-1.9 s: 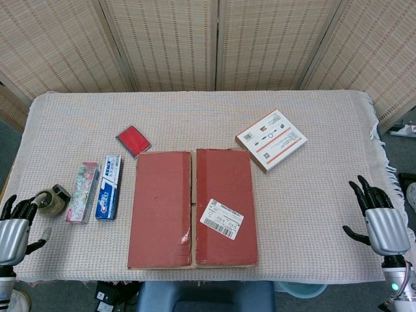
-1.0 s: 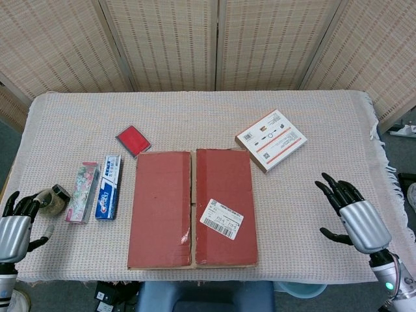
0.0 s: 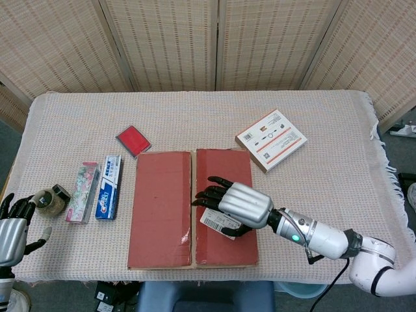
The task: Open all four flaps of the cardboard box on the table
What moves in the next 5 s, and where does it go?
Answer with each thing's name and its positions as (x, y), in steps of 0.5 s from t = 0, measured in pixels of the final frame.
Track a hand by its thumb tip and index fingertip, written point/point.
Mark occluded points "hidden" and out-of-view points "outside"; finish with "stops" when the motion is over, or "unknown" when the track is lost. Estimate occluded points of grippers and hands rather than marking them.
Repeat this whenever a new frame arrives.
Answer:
red cardboard box: (193, 210) (193, 210) (193, 210) (193, 210) (193, 210) (193, 210) (193, 210) (195, 209) (200, 208) (204, 210) (209, 210)
left hand: (49, 228)/(43, 192) (50, 228)/(44, 192) (47, 229)/(38, 193) (47, 228)/(38, 193) (47, 229)/(38, 194) (50, 230)/(39, 194) (49, 230)/(39, 192) (57, 221)/(47, 186) (79, 211)/(75, 171) (105, 202)/(105, 162) (145, 216)/(161, 182)
right hand: (222, 230)/(192, 203) (198, 229)/(172, 208) (192, 228)/(170, 209) (192, 227)/(170, 207) (191, 241)/(166, 213) (189, 251)/(172, 223) (193, 248)/(179, 219) (208, 241)/(195, 208) (243, 226)/(235, 188) (278, 223)/(273, 185) (287, 219)/(284, 181)

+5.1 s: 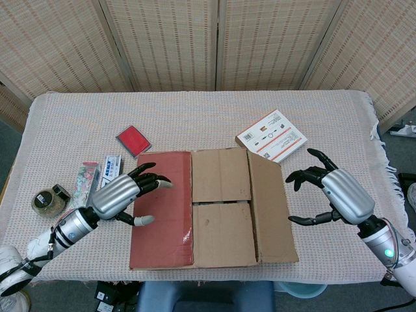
red cardboard box: (210, 211) (209, 211) (209, 211) (209, 211) (205, 211) (204, 210) (201, 209) (185, 208) (191, 211) stops
left hand: (153, 218)/(172, 186) (184, 246)/(198, 215) (183, 248)/(194, 216) (188, 255)/(200, 222) (183, 253)/(192, 221) (164, 247)/(174, 213) (137, 229)/(145, 198) (103, 207)/(111, 180) (89, 192)/(94, 171) (104, 198)/(108, 167) (107, 204)/(112, 169)
right hand: (289, 218)/(287, 181) (295, 217)/(293, 181) (299, 218)/(296, 181) (302, 218)/(300, 181) (304, 218)/(302, 181) (306, 218)/(303, 181) (308, 217)/(305, 179) (305, 216)/(302, 179) (287, 216)/(284, 178) (250, 204)/(233, 155) (229, 205)/(207, 160)

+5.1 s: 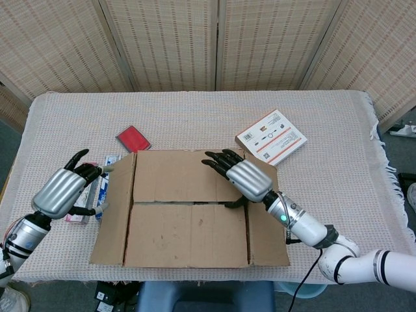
red cardboard box: (191, 211) (191, 211) (191, 211) (191, 210) (190, 203) (190, 195) (190, 206) stops
right hand: (225, 205)/(202, 161) (219, 204)/(197, 163) (215, 194)/(189, 154) (212, 170)/(189, 126) (216, 136)/(201, 87) (226, 124)/(217, 72) (222, 174)/(209, 122) (223, 215)/(213, 170) (219, 228)/(207, 189) (216, 234)/(203, 196) (219, 232)/(201, 195)

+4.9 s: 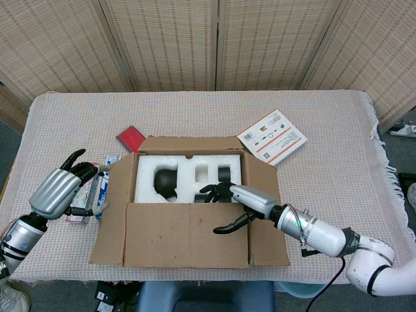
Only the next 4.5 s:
red cardboard box: (190, 207) (190, 207) (190, 207) (190, 214) (189, 225) stops
left hand: (108, 204)/(111, 168) (111, 204)/(113, 168) (112, 205)/(114, 168) (110, 203)/(112, 167) (105, 201)/(107, 165) (92, 193)/(90, 159) (78, 187)/(70, 154) (64, 188)/(51, 156) (54, 207)/(39, 176) (49, 219)/(32, 189)
right hand: (214, 231)/(200, 191) (239, 237)/(206, 208) (246, 247)/(205, 223) (232, 262)/(194, 240) (224, 276)/(187, 251) (232, 257)/(205, 216) (261, 224)/(254, 175) (307, 202)/(318, 154) (329, 214)/(346, 168) (341, 221)/(365, 177)

